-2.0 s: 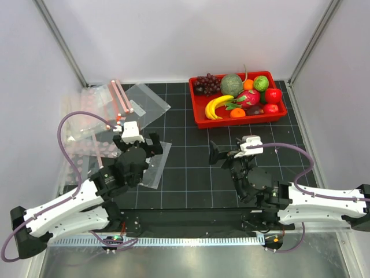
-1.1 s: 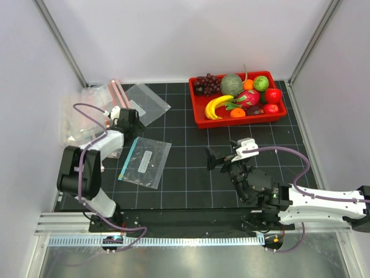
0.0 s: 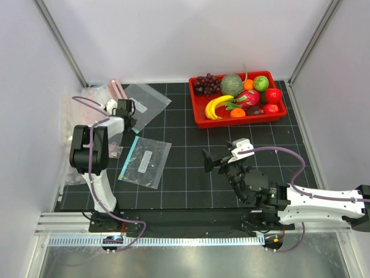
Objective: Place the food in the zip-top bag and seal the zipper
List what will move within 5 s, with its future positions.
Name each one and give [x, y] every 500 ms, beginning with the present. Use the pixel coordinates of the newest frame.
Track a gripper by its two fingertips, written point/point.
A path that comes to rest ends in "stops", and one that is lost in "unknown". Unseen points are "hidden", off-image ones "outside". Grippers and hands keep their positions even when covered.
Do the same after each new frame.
clear zip-top bag with blue zipper: [144, 107] [154, 115] [163, 123] [168, 131] [174, 135] [183, 139] [185, 141] [183, 142] [175, 145] [173, 147] [170, 152]
robot's left gripper: [129, 126]/[130, 125] [143, 123]/[143, 122] [156, 122]/[156, 121] [160, 137]/[160, 137] [170, 142]/[171, 142] [178, 143]/[178, 143] [161, 137]/[177, 140] [152, 136]/[172, 136] [156, 138]/[163, 137] [164, 140]/[164, 140] [161, 127]/[161, 127]
robot's right gripper: [203, 149]/[226, 141] [201, 150]/[224, 142] [200, 149]/[221, 141] [182, 120]/[198, 116] [169, 127]/[181, 124] [171, 137]/[175, 136] [180, 133]/[180, 133] [177, 136]/[177, 136] [172, 140]/[172, 140] [176, 137]/[176, 137] [167, 140]/[167, 140]

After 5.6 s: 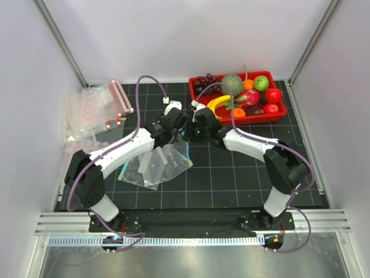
clear zip-top bag with blue zipper: [166, 159] [168, 151] [173, 152] [170, 149] [162, 144] [161, 146] [158, 153] [159, 153] [160, 153] stops
robot's left gripper: [169, 136]/[170, 136] [167, 133]/[168, 133] [166, 134]/[170, 135] [163, 136]/[164, 136] [156, 133]/[156, 133] [157, 135]/[158, 135] [158, 136]/[158, 136] [162, 138]/[162, 138] stops
robot's right gripper: [184, 138]/[184, 138] [193, 134]/[193, 134] [190, 134]/[190, 134] [194, 132]/[194, 132] [193, 131]/[198, 132] [189, 133]/[200, 134] [192, 123]/[207, 124] [231, 80]/[248, 89] [234, 65]/[249, 75] [238, 67]/[249, 75] [248, 72]/[249, 72]

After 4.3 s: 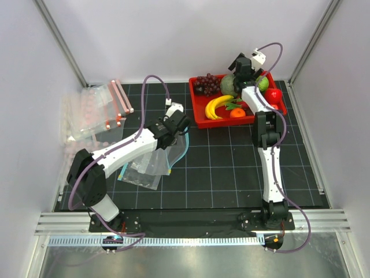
clear zip-top bag with blue zipper: [161, 153] [162, 153] [162, 153] [162, 153] [162, 153] [168, 152] [180, 150] [187, 152] [191, 159] [190, 162] [188, 164]
green netted melon with stem: [231, 85] [231, 85] [231, 85] [231, 84] [231, 83] [229, 105] [233, 130] [231, 143] [225, 145] [220, 153] [218, 161]
robot's left gripper: [165, 137]/[165, 137] [165, 138]/[165, 138] [165, 138]/[165, 138] [165, 138]/[166, 138] [165, 138]/[165, 138] [169, 140]/[169, 140] [186, 137]/[187, 137] [198, 140]/[198, 140] [207, 148]/[207, 148] stops
robot's right gripper: [236, 65]/[249, 74] [247, 70]/[249, 71] [247, 69]/[247, 69] [246, 56]/[246, 56] [246, 51]/[246, 51] [246, 79]/[246, 79] [250, 106]/[250, 106] [242, 113]/[242, 113] [226, 114]/[227, 114] [220, 122]/[220, 122] [209, 129]/[209, 129]

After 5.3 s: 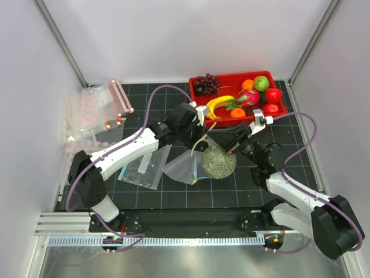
clear zip-top bag with blue zipper: [189, 164] [193, 168] [206, 159] [206, 152] [203, 146] [200, 143] [198, 142] [198, 142] [199, 141] stops
green netted melon with stem: [219, 161] [219, 169] [207, 172] [202, 168] [199, 164] [196, 161] [195, 158] [194, 156] stops
robot's left gripper: [210, 151]/[210, 151] [216, 157]/[216, 157] [219, 157]/[219, 157] [213, 152]/[213, 152] [208, 148]/[208, 148] [205, 148]/[205, 148] [202, 143]/[202, 143] [203, 141]/[203, 141] [204, 139]/[204, 139] [206, 140]/[206, 140] [207, 139]/[208, 139]
robot's right gripper: [208, 131]/[208, 131] [204, 135]/[204, 135] [209, 135]/[209, 132] [210, 132]/[215, 123] [215, 141]/[225, 136] [216, 155]/[227, 154] [215, 163]/[221, 164] [207, 167]/[215, 168] [205, 164]/[213, 165] [206, 160]/[213, 160] [209, 159]/[217, 159]

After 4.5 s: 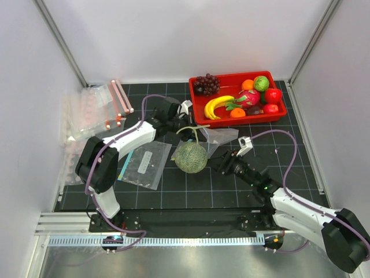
clear zip-top bag with blue zipper: [203, 142] [202, 141] [201, 140] [200, 140] [203, 136] [199, 135] [176, 137] [144, 126] [139, 127] stops
green netted melon with stem: [191, 156] [192, 155] [194, 155] [193, 155] [188, 159] [178, 164] [171, 164] [170, 166] [169, 170] [169, 173] [170, 173]
robot's left gripper: [206, 140]/[206, 140] [207, 139]/[207, 139] [205, 138]/[205, 138] [205, 138]/[206, 138] [207, 140]/[207, 140] [212, 150]/[212, 150] [184, 126]/[184, 126] [137, 119]/[137, 119] [127, 122]/[128, 122] [122, 122]/[123, 122] [126, 123]/[127, 123]
robot's right gripper: [206, 160]/[213, 160] [209, 159]/[218, 160] [211, 158]/[221, 158] [196, 172]/[204, 166] [193, 170]/[202, 164] [193, 162]/[203, 157] [187, 168]/[201, 160] [164, 180]/[178, 166] [159, 173]/[175, 157] [157, 173]/[171, 158] [157, 172]/[171, 158]

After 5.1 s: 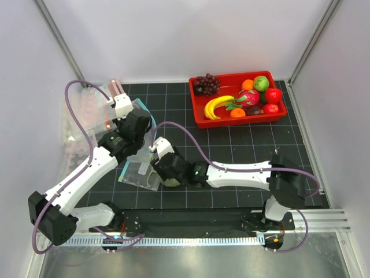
clear zip-top bag with blue zipper: [139, 130] [144, 139] [145, 144] [143, 145] [145, 144] [145, 143] [145, 142] [145, 141] [145, 141] [151, 143] [161, 142]
clear zip-top bag with blue zipper: [145, 164] [147, 166] [147, 166] [147, 166] [147, 166] [147, 166] [147, 166] [147, 166] [147, 166] [148, 167] [152, 169]
green netted melon with stem: [171, 174] [194, 174] [197, 169] [197, 169] [197, 169] [197, 169] [198, 169] [198, 170] [201, 168] [200, 169] [200, 163]
robot's left gripper: [128, 123]/[128, 123] [140, 127]/[141, 127] [141, 127]/[142, 127] [137, 128]/[138, 128] [138, 128]/[138, 128] [146, 130]/[147, 130] [146, 132]/[146, 132] [146, 132]/[146, 132] [146, 132]/[146, 131] [152, 132]/[152, 132] [168, 132]/[168, 132]
robot's right gripper: [161, 167]/[171, 158] [182, 167]/[198, 156] [164, 193]/[171, 176] [169, 187]/[174, 172] [172, 177]/[172, 177] [171, 174]/[177, 163] [167, 184]/[175, 167] [166, 177]/[173, 164] [171, 173]/[171, 172] [176, 164]/[176, 164] [198, 144]/[198, 144]

